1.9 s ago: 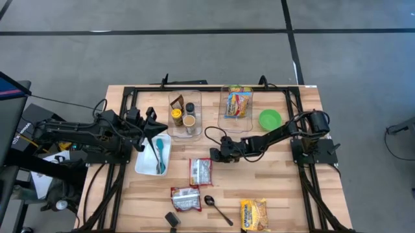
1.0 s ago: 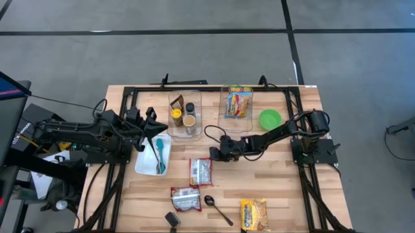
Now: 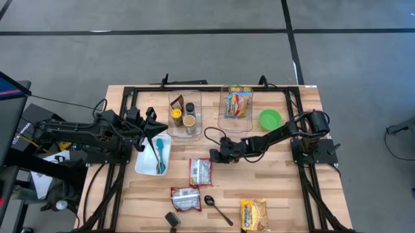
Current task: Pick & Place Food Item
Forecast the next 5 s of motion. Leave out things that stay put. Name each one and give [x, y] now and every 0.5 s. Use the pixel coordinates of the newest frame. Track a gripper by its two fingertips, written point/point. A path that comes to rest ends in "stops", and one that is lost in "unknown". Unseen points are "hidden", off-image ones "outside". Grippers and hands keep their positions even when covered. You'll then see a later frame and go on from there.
red and silver snack packet: [201, 172] [200, 172] [197, 175] [197, 175] [199, 172] [203, 166] [205, 161] [207, 154] [209, 153] [211, 143] [214, 124]
robot's right gripper: [210, 160]/[213, 160] [208, 162]/[211, 162] [205, 164]/[205, 164] [205, 163]/[205, 163] [204, 160]/[204, 160] [209, 155]/[209, 155] [209, 152]/[209, 152] [211, 149]/[211, 149] [212, 147]/[212, 147] [215, 140]/[215, 140] [219, 117]/[219, 117]

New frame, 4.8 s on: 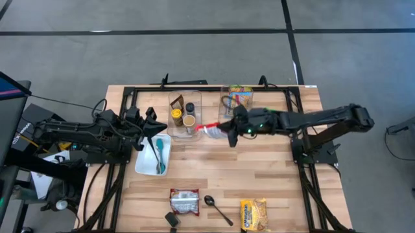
red and silver snack packet: [211, 131] [217, 115] [225, 113] [230, 113] [231, 113] [229, 114] [230, 113] [232, 114] [234, 114] stops
robot's right gripper: [217, 126]/[217, 126] [222, 109]/[222, 109] [230, 106]/[230, 106] [234, 105]/[234, 105] [234, 105]/[234, 105] [230, 106]/[230, 106] [231, 106]/[231, 106] [238, 107]/[238, 107] [243, 105]/[243, 105] [245, 107]/[246, 107] [245, 105]/[249, 104]

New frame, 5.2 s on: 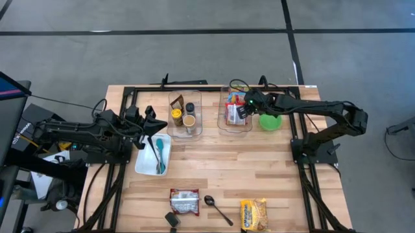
robot's right gripper: [244, 106]/[250, 103] [245, 104]/[252, 100] [244, 106]/[249, 104] [239, 124]/[239, 124] [238, 142]/[238, 141] [241, 155]/[241, 155] [241, 154]/[241, 154] [240, 149]/[240, 148] [252, 180]/[252, 180] [263, 207]/[263, 207] [272, 218]/[272, 218]

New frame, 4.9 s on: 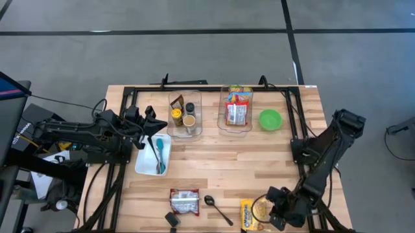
yellow snack packet: [254, 214] [254, 214] [254, 214] [254, 214] [254, 214] [254, 214] [254, 214] [254, 197] [253, 189] stops
robot's right gripper: [271, 215]/[271, 215] [268, 226]/[268, 226] [260, 229]/[260, 229] [260, 231]/[260, 231] outside outside [258, 230]/[258, 230] [255, 210]/[255, 210] [248, 202]/[248, 202] [252, 205]/[252, 205] [263, 208]/[263, 208]

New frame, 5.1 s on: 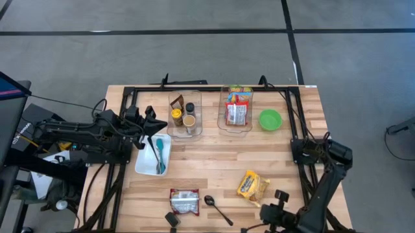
robot's right gripper: [263, 210]/[263, 210] [262, 211]/[262, 211] [260, 210]/[260, 210] [260, 207]/[260, 207] [259, 207]/[260, 203] [255, 207]/[259, 198] [253, 206]/[257, 199] [254, 206]/[258, 199] [257, 203]/[260, 197] [259, 199]/[260, 199] [265, 199]/[265, 199]

